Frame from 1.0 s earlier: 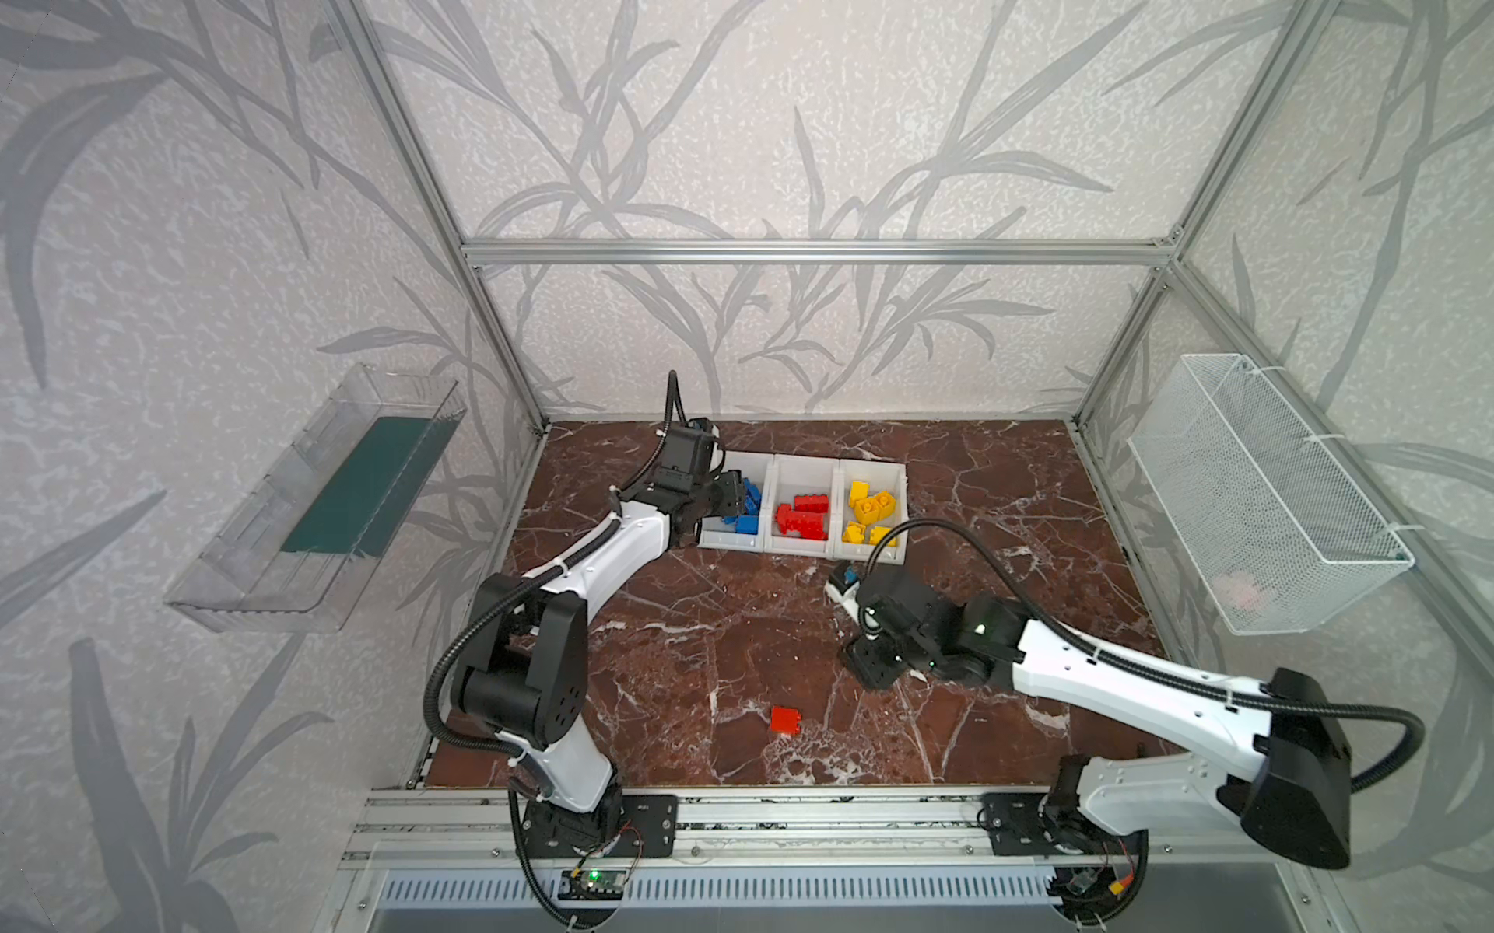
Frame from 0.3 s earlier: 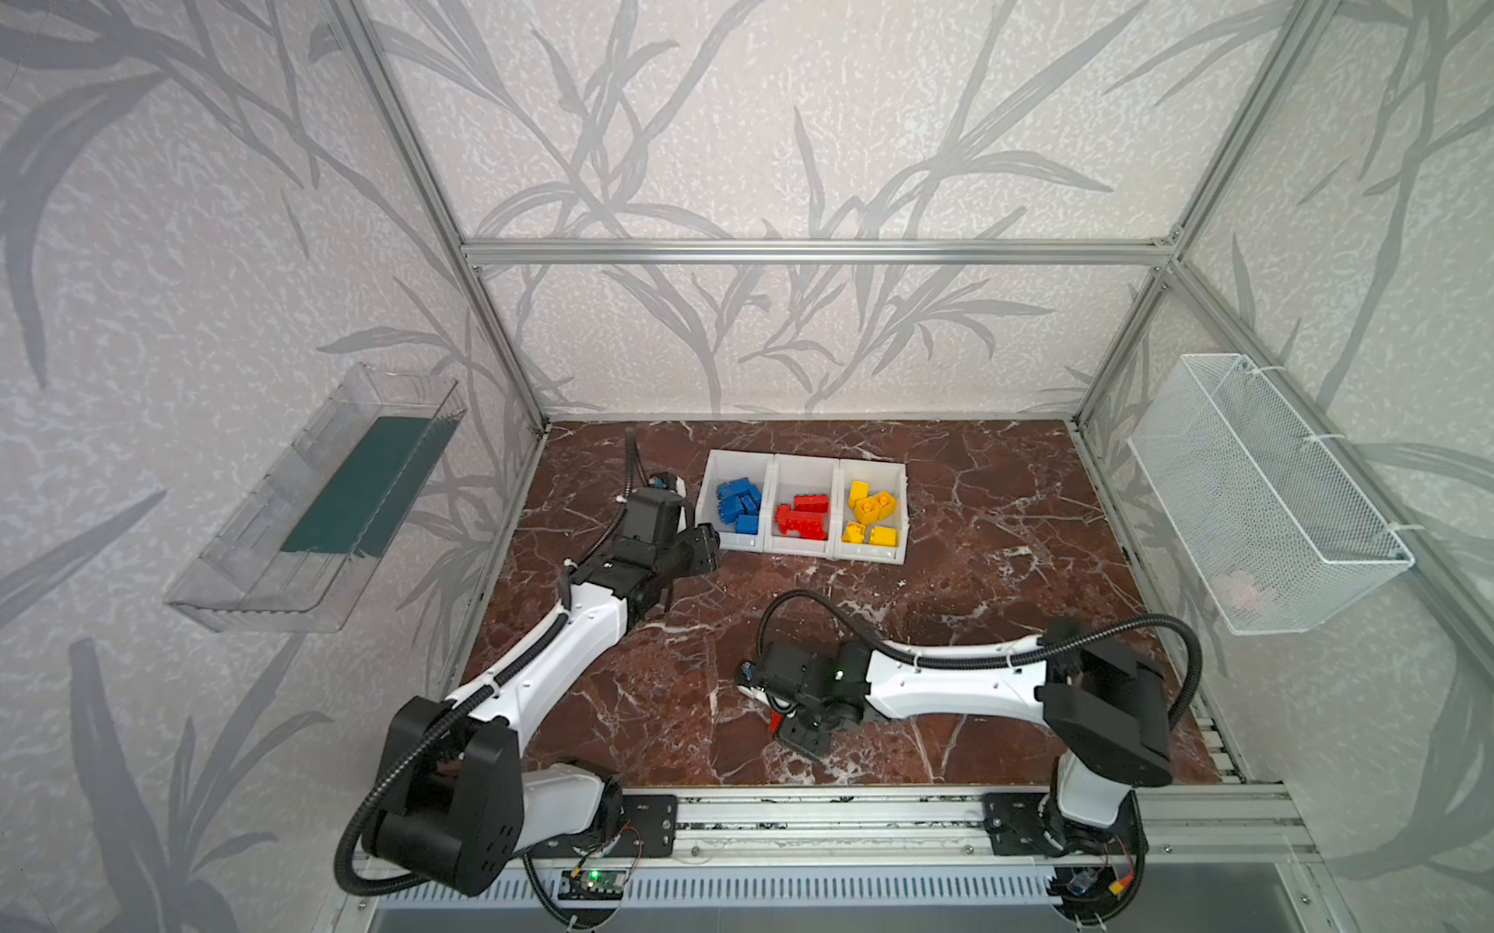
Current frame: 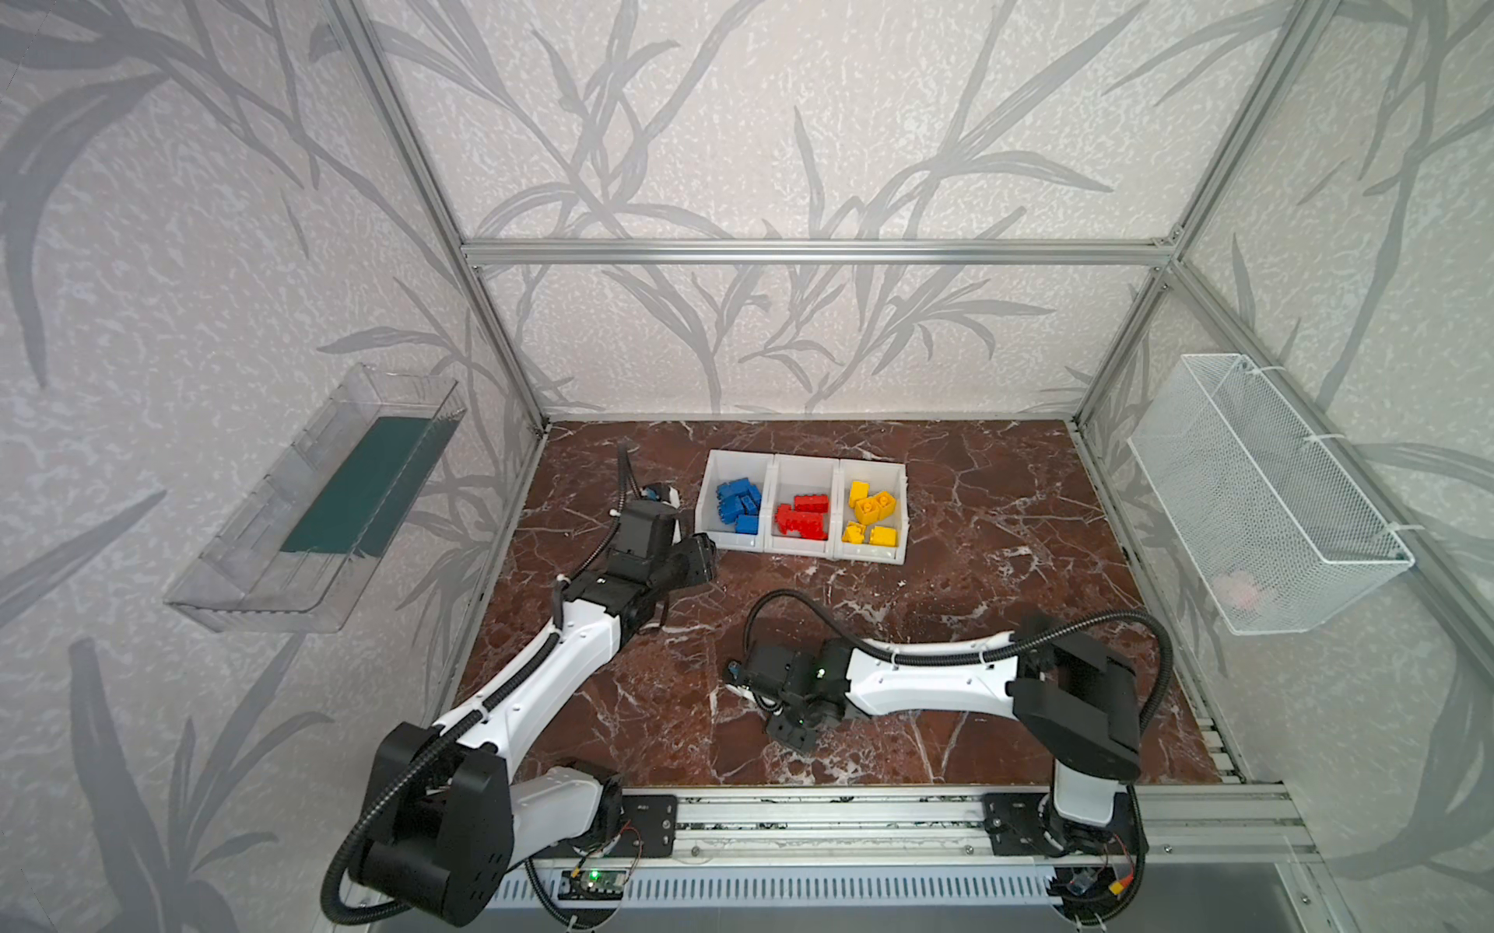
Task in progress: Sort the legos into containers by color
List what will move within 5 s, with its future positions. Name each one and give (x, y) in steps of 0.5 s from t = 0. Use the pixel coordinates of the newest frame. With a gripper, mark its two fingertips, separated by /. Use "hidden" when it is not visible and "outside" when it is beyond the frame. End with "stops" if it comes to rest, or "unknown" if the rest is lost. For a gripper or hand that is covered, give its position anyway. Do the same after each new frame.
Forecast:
left gripper: (668, 553)/(700, 562) (663, 560)/(696, 569) (654, 574)/(689, 583) (648, 589)/(683, 596) (647, 592)/(682, 599) (645, 592)/(680, 599) (643, 591)/(678, 598) (633, 593)/(669, 598) (607, 600)/(646, 600) (581, 607)/(622, 601) (575, 575)/(615, 571)
right gripper: (780, 730)/(789, 704) (777, 725)/(787, 704) (761, 653)/(773, 634) (765, 576)/(778, 559) (785, 517)/(799, 503) (796, 499)/(812, 483) (803, 499)/(822, 480) (826, 512)/(848, 492) (880, 549)/(907, 532) (933, 587)/(965, 572) (976, 578)/(1014, 574)

